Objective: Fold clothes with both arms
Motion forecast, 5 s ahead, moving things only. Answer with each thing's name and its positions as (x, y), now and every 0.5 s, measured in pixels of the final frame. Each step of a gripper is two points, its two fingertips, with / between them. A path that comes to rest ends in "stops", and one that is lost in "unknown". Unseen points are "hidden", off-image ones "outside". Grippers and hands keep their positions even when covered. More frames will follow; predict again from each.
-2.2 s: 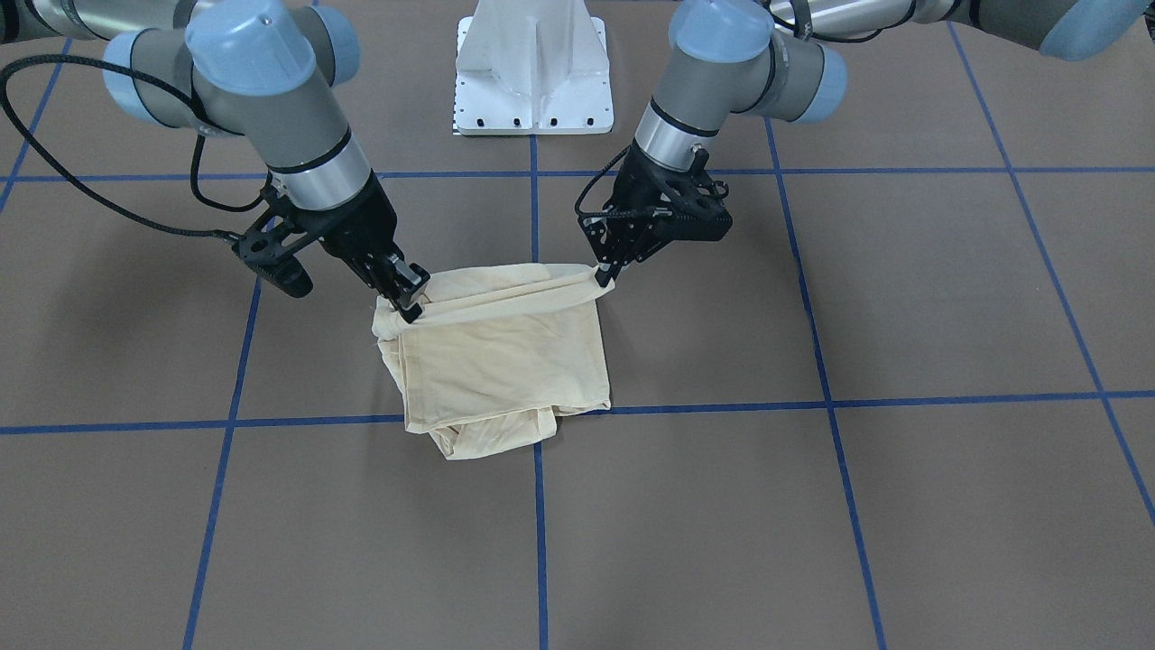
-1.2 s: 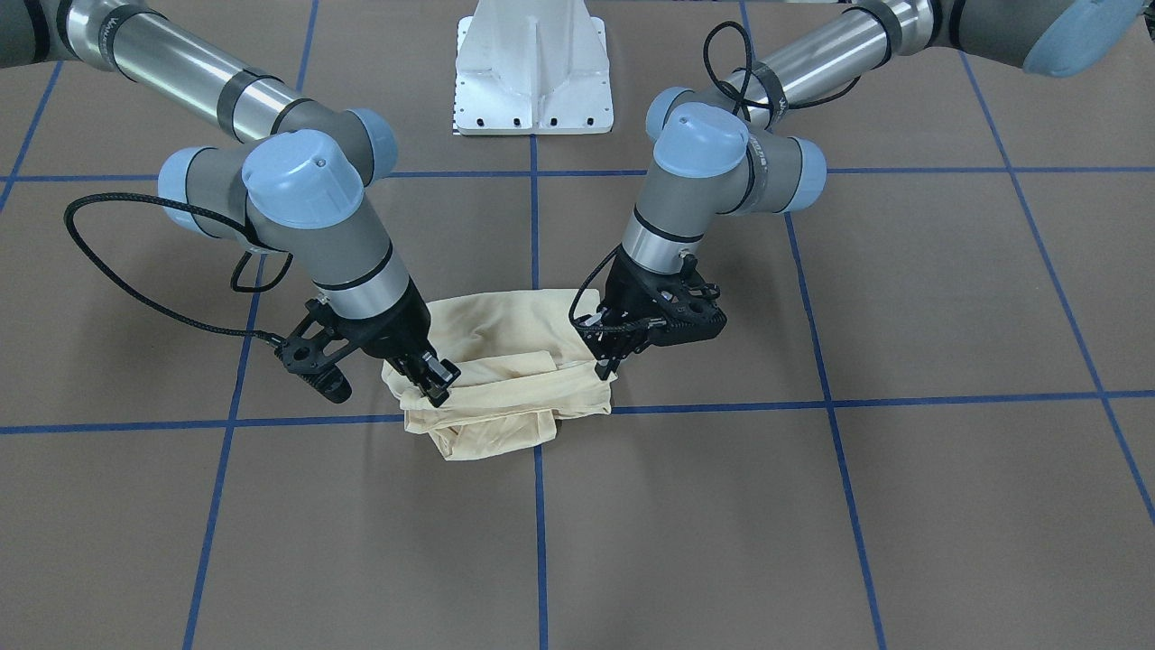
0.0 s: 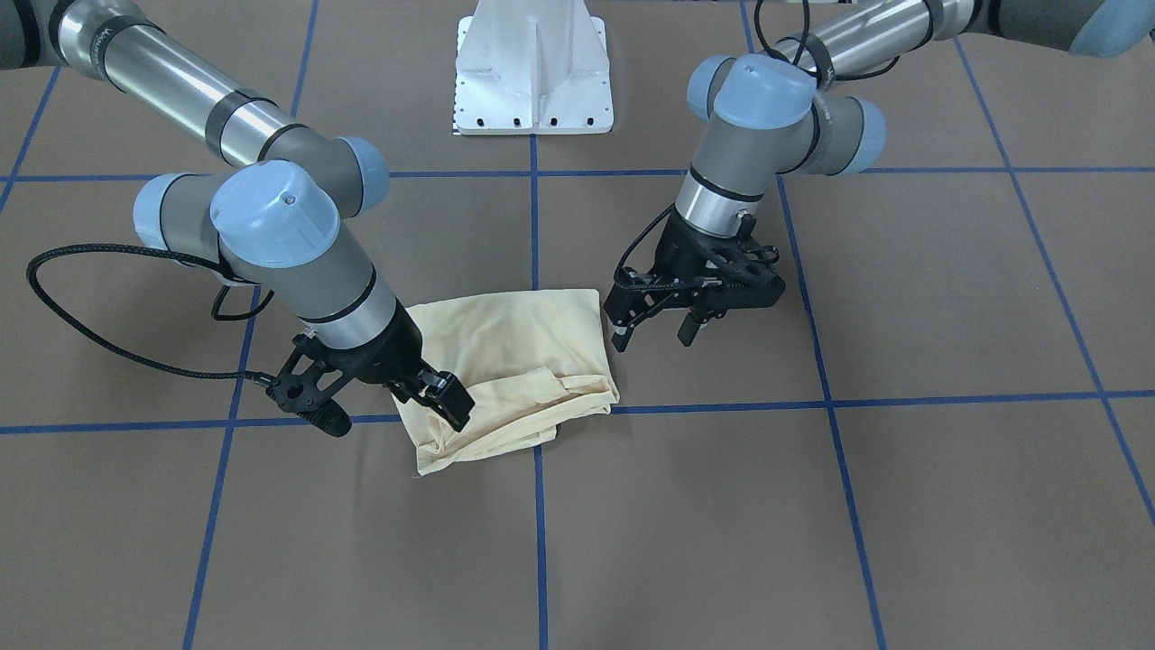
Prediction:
robot's left gripper: (681, 342)/(621, 346) (757, 321)/(693, 321) (791, 325)/(727, 326) (806, 327)/(743, 330) (817, 328)/(754, 332) (822, 328)/(760, 333) (864, 320)/(800, 321) (967, 305)/(895, 299) (1013, 327)/(938, 325) (1015, 327)/(946, 329) (1153, 298)/(1071, 295)
robot's right gripper: (460, 424)/(413, 400) (509, 367)/(448, 352) (522, 345)/(458, 340) (538, 371)/(474, 367) (553, 426)/(487, 423) (572, 459)/(502, 459) (528, 456)/(452, 458) (333, 431)/(248, 436) (154, 373)/(69, 376) (90, 365)/(10, 356) outside

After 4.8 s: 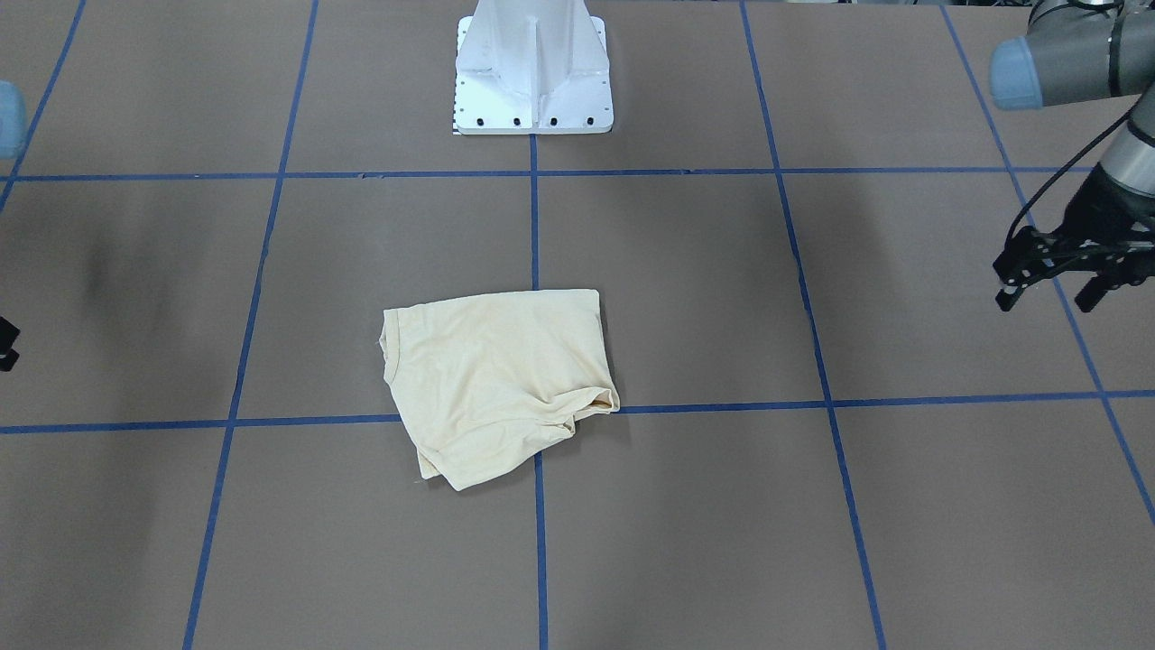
robot's left gripper: (1077, 310)/(1002, 308) outside outside outside outside outside outside stops
robot's right gripper: (11, 364)/outside outside outside outside outside outside outside outside stops

